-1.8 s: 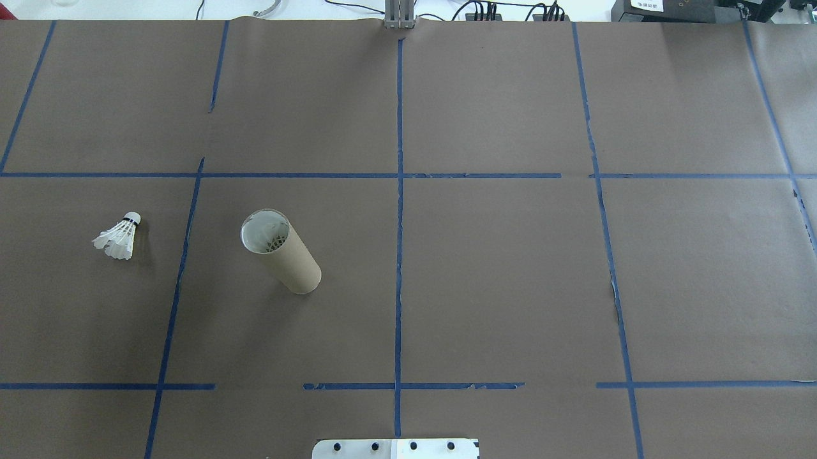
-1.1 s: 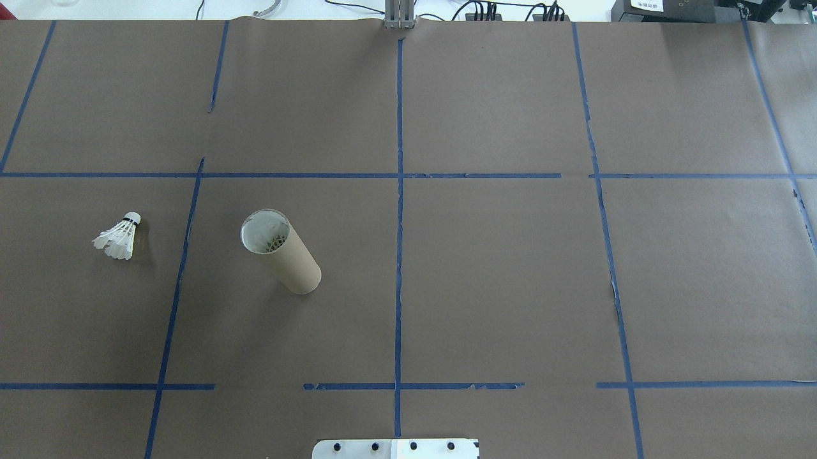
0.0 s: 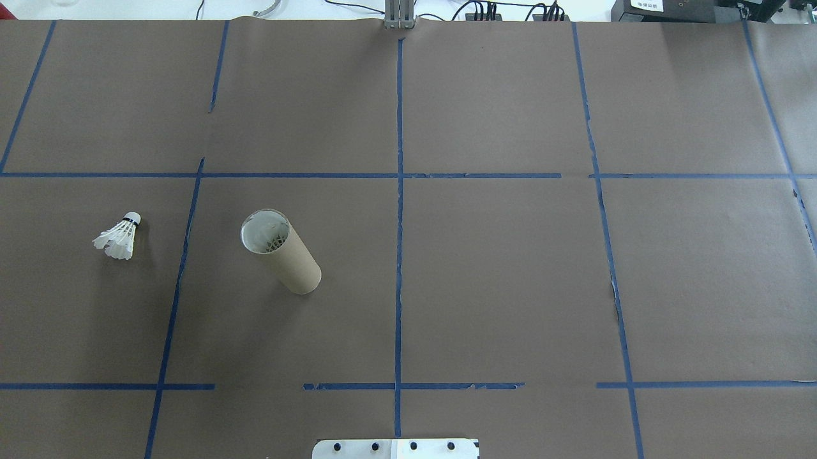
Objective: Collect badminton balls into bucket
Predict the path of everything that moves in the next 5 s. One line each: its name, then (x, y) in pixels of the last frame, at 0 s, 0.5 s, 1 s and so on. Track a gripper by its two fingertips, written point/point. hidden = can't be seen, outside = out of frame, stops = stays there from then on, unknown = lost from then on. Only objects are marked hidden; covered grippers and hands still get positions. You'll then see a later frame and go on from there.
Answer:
white feather shuttlecock: (119, 237) (119, 237) (119, 237) (119, 237) (120, 237) (120, 241) (116, 254) (98, 250) (100, 234) (131, 210) (148, 197)
black two-finger gripper: outside (57, 186)/(23, 212) (95, 206)/(69, 242) (118, 221)/(102, 255) (118, 229)/(111, 244) (119, 233)/(115, 239) (111, 248)/(108, 253) (93, 243)/(90, 249) (96, 225)/(93, 231) (129, 200)/(127, 205) (155, 185)/(151, 190)

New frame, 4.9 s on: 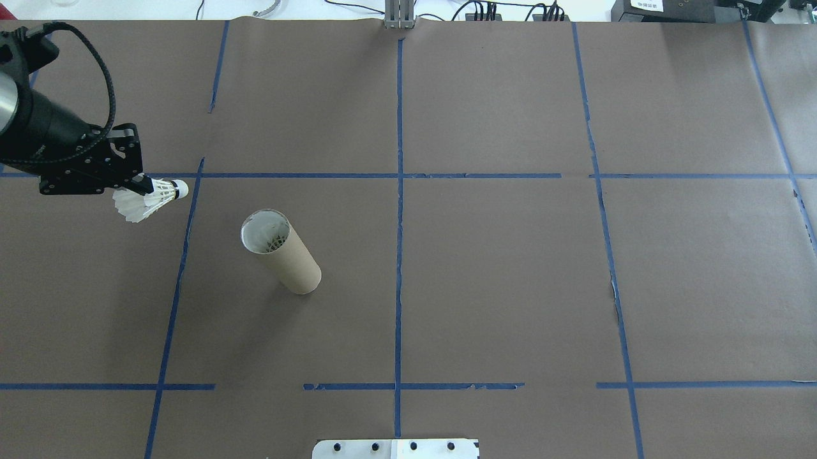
white feather shuttlecock: (148, 198) (147, 191) (143, 193) (138, 192) (137, 190) (137, 190) (137, 190) (143, 193) (170, 205) (217, 212) (243, 215)
black two-finger gripper: (153, 186)/(149, 191) (161, 179)/(157, 183) (165, 182)/(160, 185) (161, 181)/(156, 184) (160, 179)/(154, 182) (160, 179)/(154, 182) (160, 179)/(155, 182) (167, 182)/(162, 186) (196, 197)/(190, 200) (243, 205)/(236, 207) (263, 210)/(256, 212)

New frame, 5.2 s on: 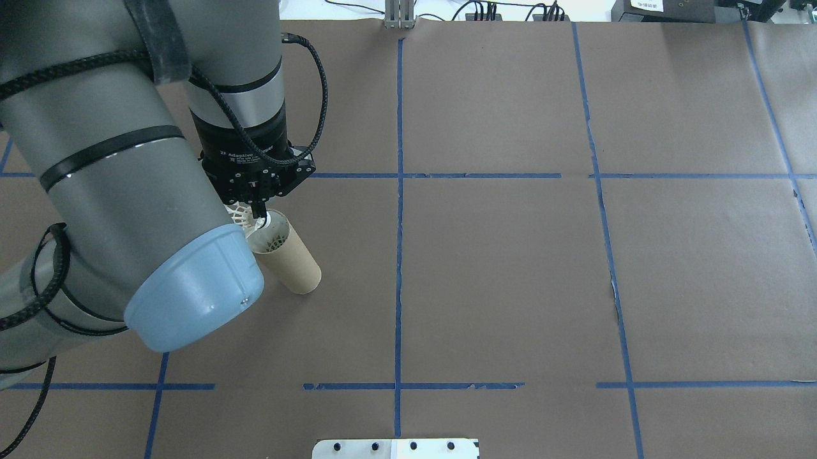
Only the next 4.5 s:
white feather shuttlecock: (248, 219) (262, 230) stops
black two-finger gripper: (264, 215)/(257, 217) (271, 222)/(254, 225) (279, 199)/(212, 206) (198, 129)/(118, 130) (101, 84)/(23, 75) outside outside outside outside outside

